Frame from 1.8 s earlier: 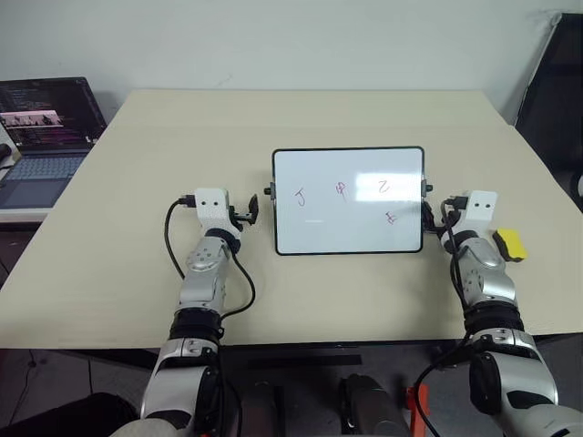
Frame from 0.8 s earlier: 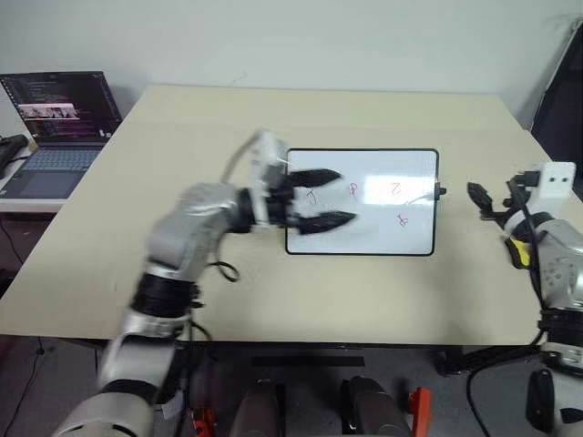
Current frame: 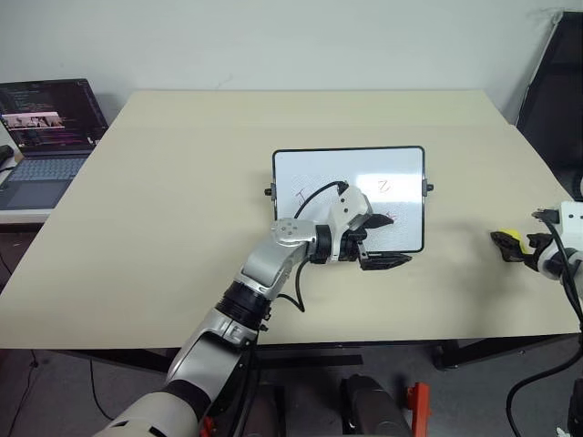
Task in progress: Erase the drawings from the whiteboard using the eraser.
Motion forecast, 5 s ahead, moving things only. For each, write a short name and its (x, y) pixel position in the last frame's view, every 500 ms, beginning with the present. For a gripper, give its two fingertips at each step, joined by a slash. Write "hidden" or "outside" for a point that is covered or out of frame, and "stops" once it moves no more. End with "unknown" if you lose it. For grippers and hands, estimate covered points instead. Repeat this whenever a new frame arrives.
yellow and black eraser: (509, 245) (475, 201) (440, 158) (362, 123) (326, 156) (303, 193) (303, 204) (338, 195) (372, 187) (423, 195) (448, 202)
left gripper: (413, 258)/(394, 221) (373, 246)/(354, 210) (333, 234)/(314, 198) (277, 224)/(254, 189) (270, 235)/(245, 201) (268, 241)/(242, 208) (273, 239)/(248, 207) (276, 232)/(252, 198) (279, 225)/(256, 189) (285, 223)/(264, 187) (289, 222)/(269, 188)
right gripper: (490, 234)/(521, 235) (457, 197)/(486, 192) (424, 160)/(450, 148) (347, 132)/(369, 114) (317, 164)/(332, 147) (299, 200)/(307, 184) (302, 211)/(308, 195) (330, 202)/(341, 186) (359, 194)/(375, 177) (408, 202)/(426, 186) (433, 209)/(451, 194)

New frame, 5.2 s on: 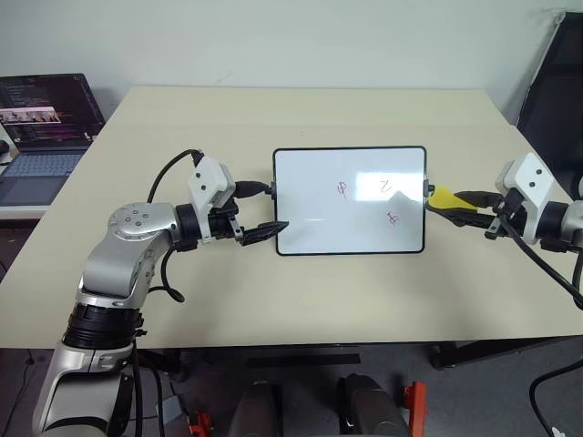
yellow and black eraser: (448, 201) (406, 187) (353, 170) (343, 175) (352, 179) (348, 219) (398, 206) (461, 208) (467, 209) (477, 198) (475, 188)
right gripper: (433, 208)/(451, 193) (393, 195)/(409, 180) (343, 178)/(357, 163) (335, 181)/(347, 168) (345, 186)/(356, 172) (339, 225)/(349, 210) (385, 213)/(401, 198) (446, 215)/(465, 200) (453, 217)/(471, 201) (462, 204)/(482, 190) (460, 195)/(479, 181)

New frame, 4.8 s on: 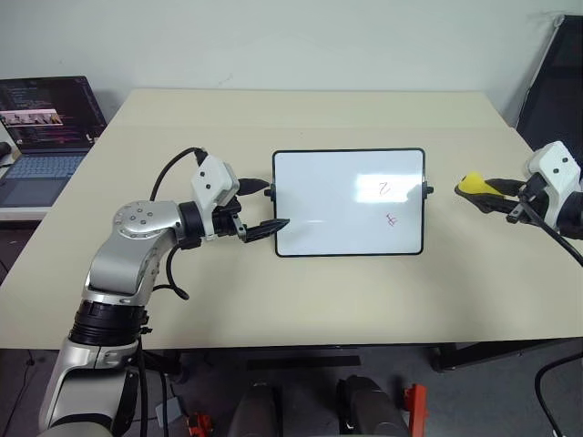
yellow and black eraser: (476, 188) (472, 190) (416, 181) (389, 197) (409, 187) (439, 170) (464, 168) (458, 168) (451, 172) (446, 175) (437, 177)
left gripper: (291, 219)/(271, 184) (290, 221)/(270, 186) (297, 222)/(276, 187) (298, 223)/(277, 188) (297, 223)/(276, 188) (296, 222)/(275, 188) (295, 220)/(275, 186) (295, 218)/(274, 184) (295, 218)/(274, 184) (299, 217)/(281, 175) (299, 222)/(281, 181)
right gripper: (462, 194)/(481, 180) (457, 196)/(476, 183) (404, 188)/(419, 174) (379, 203)/(392, 189) (399, 194)/(413, 179) (427, 176)/(445, 161) (450, 175)/(469, 161) (444, 175)/(462, 161) (437, 179)/(455, 165) (432, 181)/(450, 168) (424, 184)/(442, 168)

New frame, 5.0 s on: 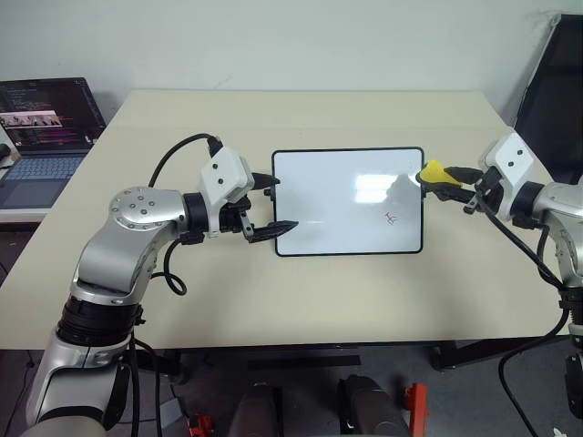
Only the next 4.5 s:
yellow and black eraser: (437, 177) (413, 194) (392, 217) (399, 208) (424, 174) (481, 190) (507, 225) (502, 236) hidden hidden
left gripper: (299, 222)/(281, 181) (298, 222)/(280, 181) (298, 222)/(280, 181) (298, 222)/(280, 181) (309, 226)/(291, 184) (363, 237)/(345, 195) (393, 244)/(375, 202) (359, 209)/(335, 171) (290, 183)/(254, 163) (257, 185)/(217, 177)
right gripper: (424, 184)/(442, 168) (403, 201)/(417, 186) (386, 223)/(395, 208) (394, 215)/(403, 200) (417, 185)/(431, 169) (470, 195)/(489, 186) (496, 223)/(518, 220) (488, 201)/(519, 200) (465, 189)/(503, 192) (449, 198)/(486, 203)

